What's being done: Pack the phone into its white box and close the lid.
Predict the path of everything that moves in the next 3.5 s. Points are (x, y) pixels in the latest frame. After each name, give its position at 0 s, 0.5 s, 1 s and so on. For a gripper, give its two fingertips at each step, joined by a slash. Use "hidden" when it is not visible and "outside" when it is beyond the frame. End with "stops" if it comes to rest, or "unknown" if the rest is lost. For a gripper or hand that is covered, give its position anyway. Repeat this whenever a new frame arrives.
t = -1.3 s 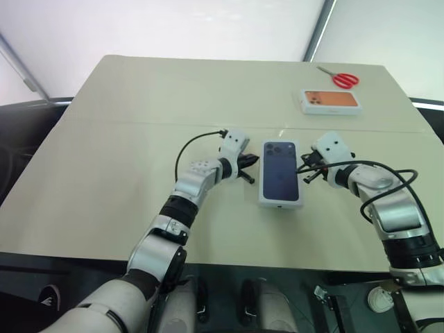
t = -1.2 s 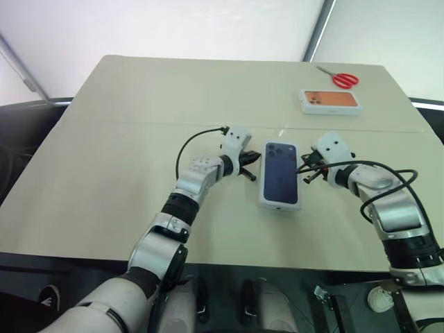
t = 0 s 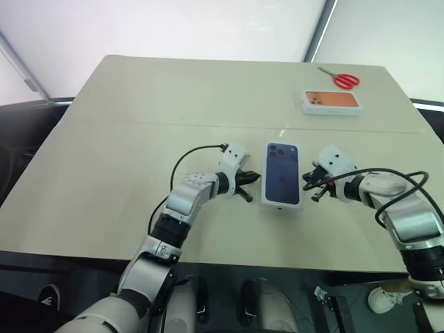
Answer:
left gripper: (261, 176)/(259, 174) (261, 171)/(260, 169) (261, 166)/(260, 164) (261, 163)/(260, 161) (260, 151)/(259, 149) (269, 152)/(268, 150) (266, 184)/(265, 182) (213, 167)/(200, 152)
right gripper: (302, 178)/(303, 176) (302, 175)/(303, 172) (301, 171)/(303, 169) (300, 169)/(301, 167) (300, 150)/(302, 148) (291, 154)/(292, 151) (283, 189)/(286, 185) (288, 169)/(301, 149)

